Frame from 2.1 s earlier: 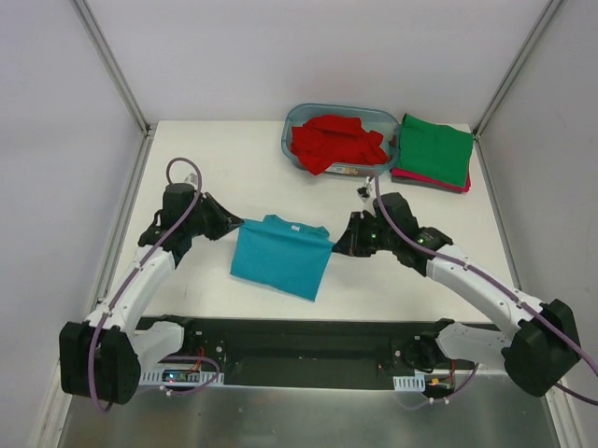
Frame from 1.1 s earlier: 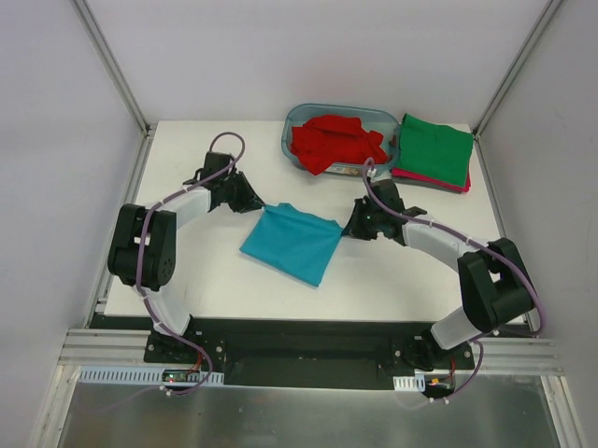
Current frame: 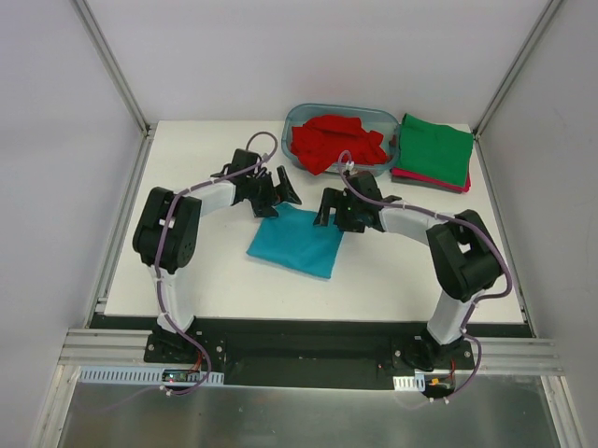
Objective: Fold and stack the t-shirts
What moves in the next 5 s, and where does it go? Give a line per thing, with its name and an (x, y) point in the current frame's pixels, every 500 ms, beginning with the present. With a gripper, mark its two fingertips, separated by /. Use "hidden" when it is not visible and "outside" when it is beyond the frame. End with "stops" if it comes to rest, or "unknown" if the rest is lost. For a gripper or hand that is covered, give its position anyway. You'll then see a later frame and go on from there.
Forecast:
teal t-shirt: (296, 241) (305, 245) (305, 245) (305, 245) (305, 245) (305, 245) (303, 245) (301, 244) (301, 239) (320, 226) (339, 201)
robot's left gripper: (278, 213)/(301, 201) (261, 213)/(287, 203) (274, 267)/(298, 261) (263, 268)/(289, 261) (243, 247)/(271, 241) (226, 259)/(256, 251) (226, 260)/(256, 251) (226, 260)/(256, 252) (224, 260)/(254, 251) (219, 261)/(249, 252) (211, 262)/(242, 251)
robot's right gripper: (316, 224)/(340, 228) (328, 218)/(354, 220) (302, 261)/(325, 262) (320, 262)/(344, 265) (352, 235)/(379, 239) (333, 239)/(362, 243) (325, 251)/(351, 253) (323, 250)/(342, 251) (322, 242)/(322, 242) (352, 218)/(352, 218) (362, 186)/(362, 186)

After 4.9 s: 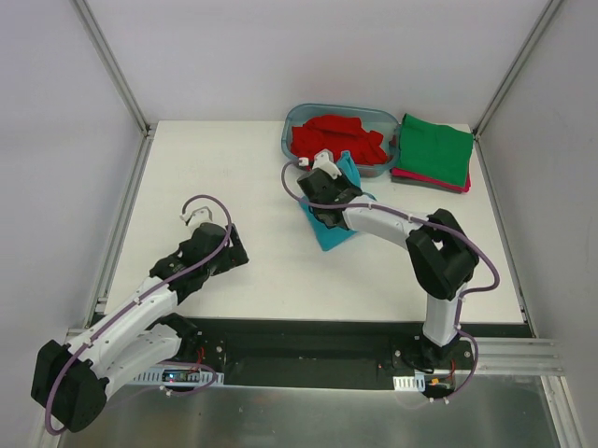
teal t-shirt: (336, 205) (357, 177) (375, 152) (382, 128) (391, 126) (402, 133) (414, 138) (423, 138) (430, 143) (431, 144) (434, 145)
robot's left gripper: (213, 262)/(244, 252) (204, 259)/(235, 246) (202, 258)/(233, 244) (200, 258)/(231, 244) (199, 261)/(230, 246) (200, 265)/(231, 252) (201, 263)/(232, 250) stops
robot's right gripper: (359, 189)/(359, 189) (372, 164)/(372, 164) (383, 140)/(383, 140) (401, 102)/(401, 102) (405, 111)/(405, 111) (427, 115)/(427, 115) (442, 122)/(442, 122) (451, 132)/(451, 132) (459, 140)/(459, 140) (460, 142)/(460, 142) (457, 141)/(479, 156)

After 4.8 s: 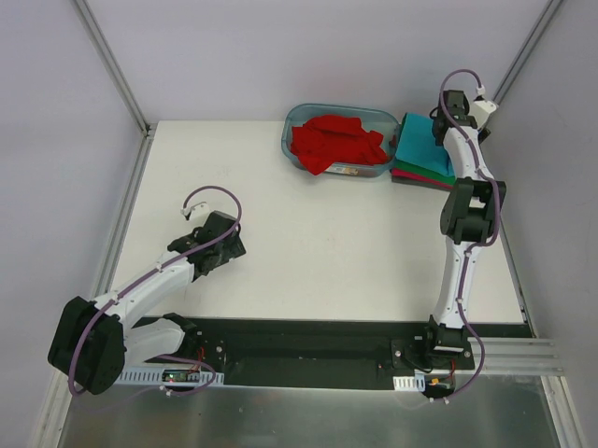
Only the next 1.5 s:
robot's right gripper: (456, 143)/(470, 155) (452, 133)/(479, 147) (417, 156)/(444, 169) (406, 244)/(430, 257)

